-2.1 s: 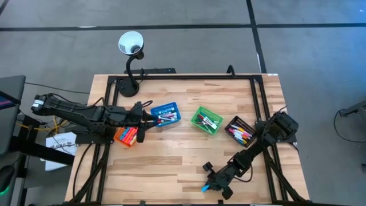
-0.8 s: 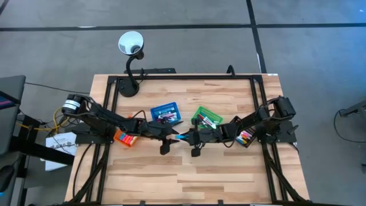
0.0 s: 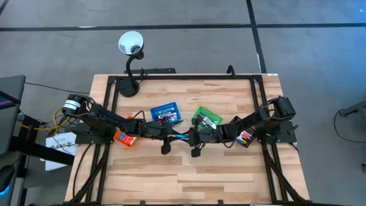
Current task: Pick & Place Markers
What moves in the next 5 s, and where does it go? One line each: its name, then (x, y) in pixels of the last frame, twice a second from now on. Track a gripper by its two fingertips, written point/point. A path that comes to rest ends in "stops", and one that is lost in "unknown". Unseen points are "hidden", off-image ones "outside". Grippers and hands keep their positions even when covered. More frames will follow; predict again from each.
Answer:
blue marker: (186, 137) (180, 136) (161, 132) (134, 125) (131, 122) (133, 125) stops
robot's left gripper: (180, 135)/(181, 138) (180, 134)/(180, 136) (156, 131)/(157, 134) (129, 124)/(131, 126) (126, 122)/(128, 124) (125, 127)/(128, 131) (131, 129)/(134, 133) (138, 120)/(138, 120) (132, 110)/(132, 110) (128, 109)/(128, 109) (137, 120)/(137, 120)
robot's right gripper: (180, 139)/(180, 135) (181, 140)/(181, 132) (185, 138)/(186, 129) (185, 138)/(186, 129) (185, 138)/(186, 129) (185, 138)/(186, 129) (182, 138)/(183, 129) (200, 133)/(200, 123) (225, 126)/(223, 117) (241, 121)/(238, 112) (235, 118)/(233, 110)

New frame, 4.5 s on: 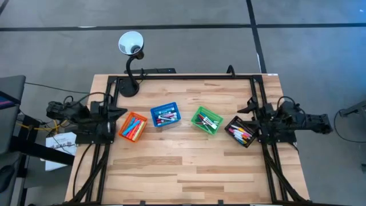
robot's left gripper: (128, 109)/(128, 109) (137, 120)/(137, 120) (138, 115)/(138, 115) (140, 114)/(140, 115) stops
robot's right gripper: (241, 121)/(238, 112) (235, 118)/(233, 110) (231, 121)/(230, 113) stops

